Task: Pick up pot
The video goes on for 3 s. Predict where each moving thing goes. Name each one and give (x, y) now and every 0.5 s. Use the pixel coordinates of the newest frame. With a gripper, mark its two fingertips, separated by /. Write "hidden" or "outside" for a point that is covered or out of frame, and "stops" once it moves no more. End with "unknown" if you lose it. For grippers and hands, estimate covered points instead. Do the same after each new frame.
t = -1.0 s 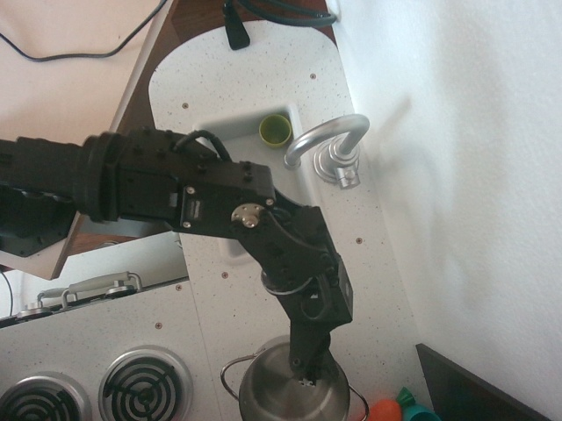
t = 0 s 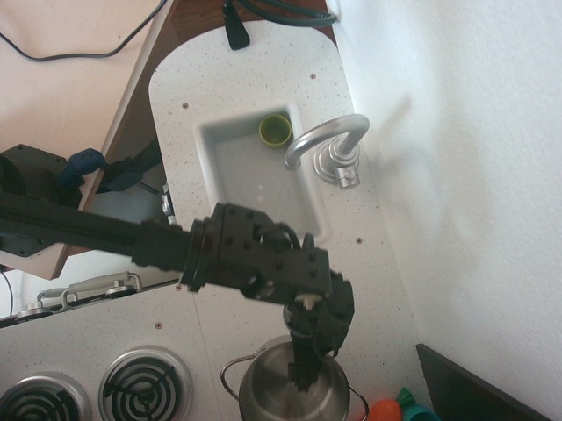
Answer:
steel pot: (294, 389) (294, 389) (294, 389) (280, 386) (278, 382) (283, 372) (294, 360)
black robot gripper: (304, 392)/(324, 356) (289, 391)/(308, 346) (283, 378)/(299, 332) (279, 375)/(289, 340) (277, 373)/(281, 353) (285, 345)/(289, 331) (304, 310)/(306, 298)

